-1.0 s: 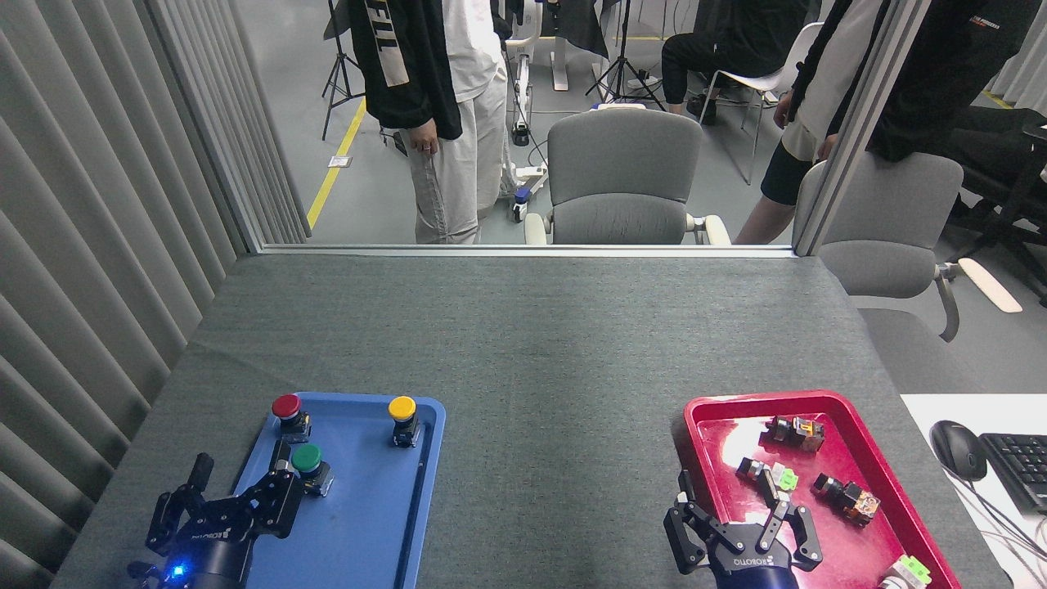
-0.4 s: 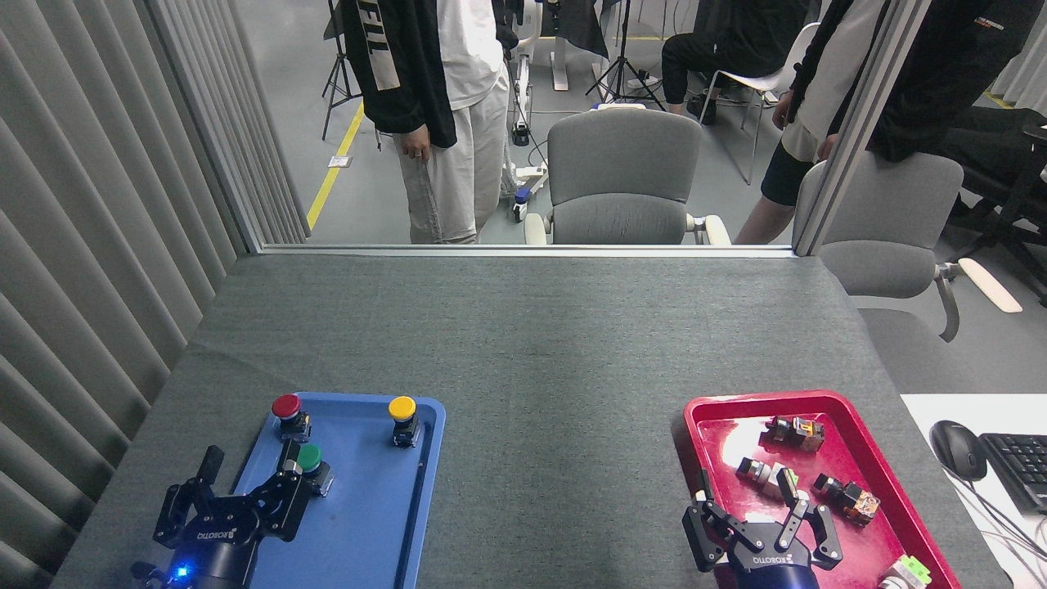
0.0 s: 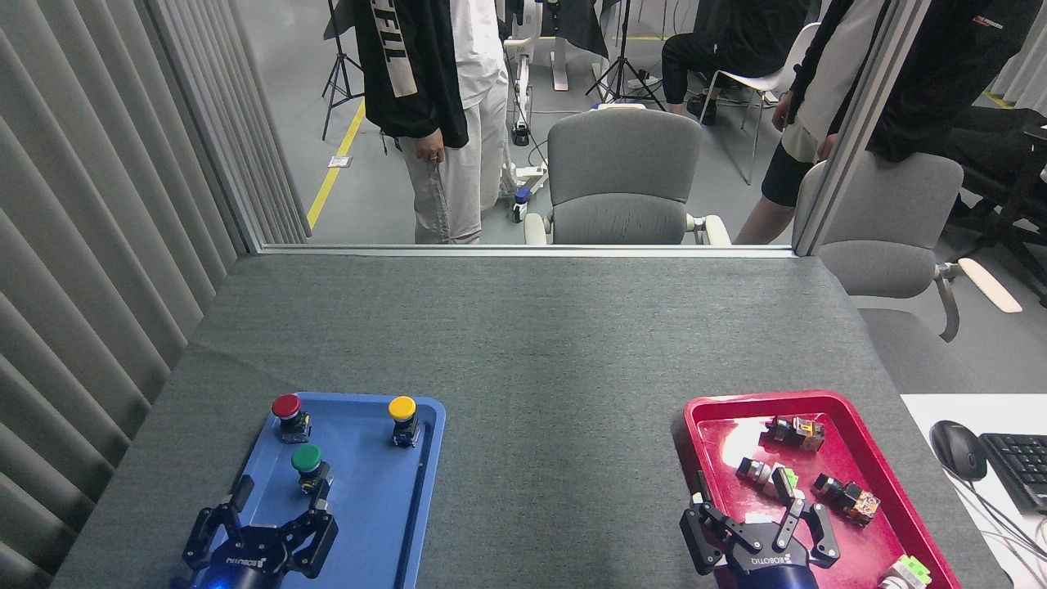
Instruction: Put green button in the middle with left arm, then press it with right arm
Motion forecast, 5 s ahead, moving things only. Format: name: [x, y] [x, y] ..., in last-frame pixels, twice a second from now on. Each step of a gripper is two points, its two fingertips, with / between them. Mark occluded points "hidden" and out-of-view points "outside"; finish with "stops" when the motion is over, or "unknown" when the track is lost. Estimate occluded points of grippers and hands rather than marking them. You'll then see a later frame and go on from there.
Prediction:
green push button: [311, 470] [311, 470] [311, 470] [321, 467] [410, 470] [539, 485] [561, 485] stops
robot's left gripper: [250, 473]/[320, 475] [276, 479]/[339, 486] [283, 465]/[340, 471] [328, 462]/[328, 462] [399, 418]/[399, 418] [572, 491]/[572, 491] [566, 476]/[566, 476] [538, 463]/[588, 497] [417, 424]/[472, 454] [231, 470]/[292, 473] [209, 479]/[271, 476]
robot's right gripper: [773, 468]/[700, 472] [767, 451]/[695, 454] [758, 453]/[686, 455] [758, 455]/[686, 457] [762, 457]/[689, 457] [774, 467]/[701, 465] [782, 469]/[708, 470] [774, 487]/[701, 490] [738, 476]/[667, 483] [648, 446]/[598, 457] [557, 449]/[554, 450]

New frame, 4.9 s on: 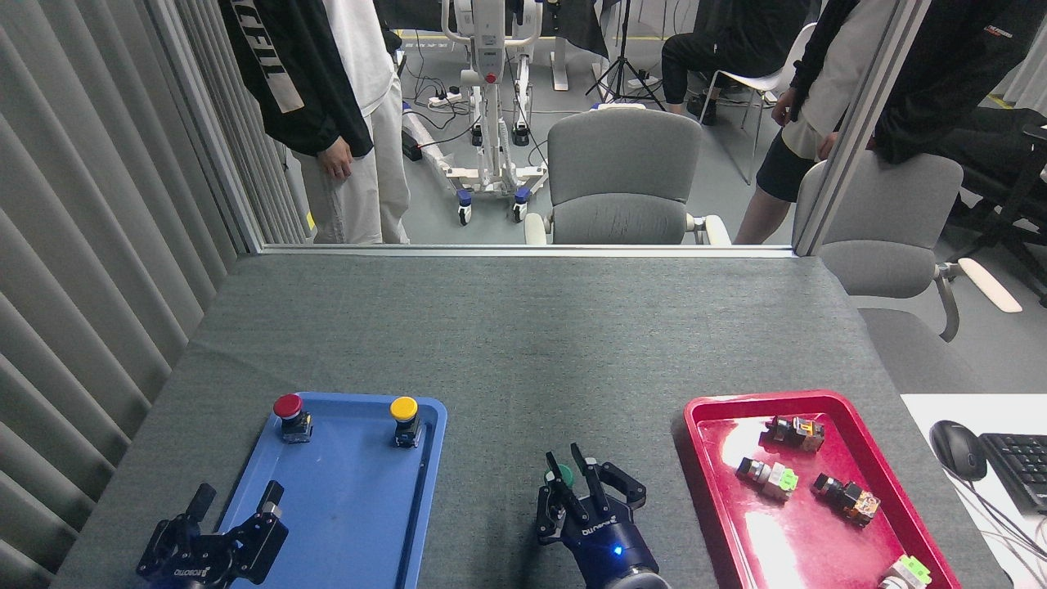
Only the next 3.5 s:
robot's left gripper: [210, 480]/[272, 476] [205, 476]/[267, 472] [208, 464]/[270, 460] [208, 460]/[270, 455] [212, 450]/[273, 446] [205, 454]/[272, 449] [208, 459]/[277, 455] [217, 461]/[287, 458]
robot's right gripper: [561, 450]/[558, 451] [550, 457]/[544, 459] [559, 465]/[534, 475] [612, 421]/[546, 437] [736, 470]/[665, 467] [758, 477]/[686, 473] [756, 465]/[683, 465] [746, 464]/[674, 468]

